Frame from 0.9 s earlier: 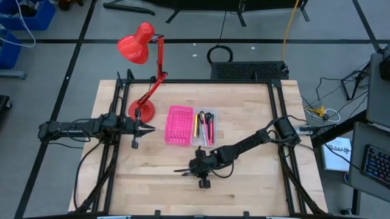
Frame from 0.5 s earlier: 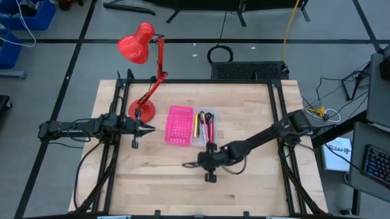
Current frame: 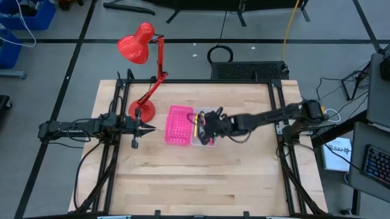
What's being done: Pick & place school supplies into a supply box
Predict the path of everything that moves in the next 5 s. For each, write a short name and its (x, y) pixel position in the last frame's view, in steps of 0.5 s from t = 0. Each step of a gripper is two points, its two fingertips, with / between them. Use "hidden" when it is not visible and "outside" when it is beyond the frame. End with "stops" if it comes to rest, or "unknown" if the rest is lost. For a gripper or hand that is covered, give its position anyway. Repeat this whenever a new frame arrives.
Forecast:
robot's left gripper: (156, 128)/(156, 130) (156, 128)/(155, 130) (156, 128)/(155, 130) (155, 128)/(155, 130) (151, 122)/(151, 125) (152, 124)/(152, 124) (154, 118)/(154, 118) (153, 129)/(153, 129) stops
robot's right gripper: (203, 128)/(203, 128) (203, 122)/(203, 121) (202, 122)/(205, 121) (197, 121)/(199, 118) (215, 121)/(215, 121) (235, 125)/(235, 125) (243, 121)/(243, 121) (246, 126)/(246, 126) (246, 131)/(246, 131) stops

